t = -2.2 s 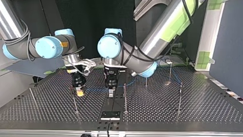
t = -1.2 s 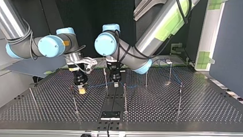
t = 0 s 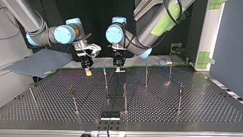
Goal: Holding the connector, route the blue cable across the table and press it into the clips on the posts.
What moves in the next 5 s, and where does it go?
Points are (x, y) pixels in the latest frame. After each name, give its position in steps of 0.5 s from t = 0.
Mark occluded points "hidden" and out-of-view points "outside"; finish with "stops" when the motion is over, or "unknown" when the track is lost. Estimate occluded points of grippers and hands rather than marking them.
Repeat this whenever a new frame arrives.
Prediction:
blue cable with connector: (137, 76) (137, 75) (137, 75) (136, 75) (135, 75) (135, 75) (134, 75) (132, 75) (132, 75) (134, 75) (134, 75)
robot's left gripper: (118, 70) (120, 64) (117, 65) (118, 67) (117, 70) (115, 68) (115, 71) (112, 66) (111, 64) (111, 64) (112, 69)
robot's right gripper: (91, 72) (92, 64) (90, 65) (85, 68) (81, 69) (79, 69) (78, 70) (81, 70) (82, 70) (80, 68) (80, 69)

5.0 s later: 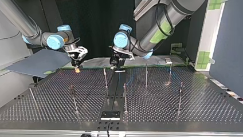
robot's left gripper: (112, 69) (114, 72) (115, 79) (115, 75) (115, 71) (111, 66) (99, 63) (93, 62) (96, 66) (96, 68) (96, 70)
robot's right gripper: (80, 69) (77, 69) (73, 73) (72, 74) (70, 73) (69, 72) (69, 73) stops

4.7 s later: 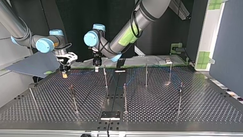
robot's left gripper: (97, 69) (95, 72) (95, 70) (94, 70) (92, 70) (87, 73) (84, 77) (85, 79) (85, 88) (88, 96) (90, 96)
robot's right gripper: (67, 74) (68, 74) (68, 74) (68, 75) (64, 77) (58, 82) (51, 85) (44, 88) (46, 88) (47, 90) (46, 92)

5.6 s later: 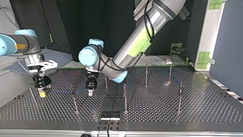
robot's left gripper: (90, 93) (91, 88) (88, 84) (85, 79) (88, 79) (92, 79) (97, 76) (107, 68) (112, 61) (116, 54) (121, 48)

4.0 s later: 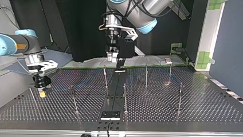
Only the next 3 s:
robot's left gripper: (112, 61) (116, 54) (121, 48) (125, 42) (130, 36) stops

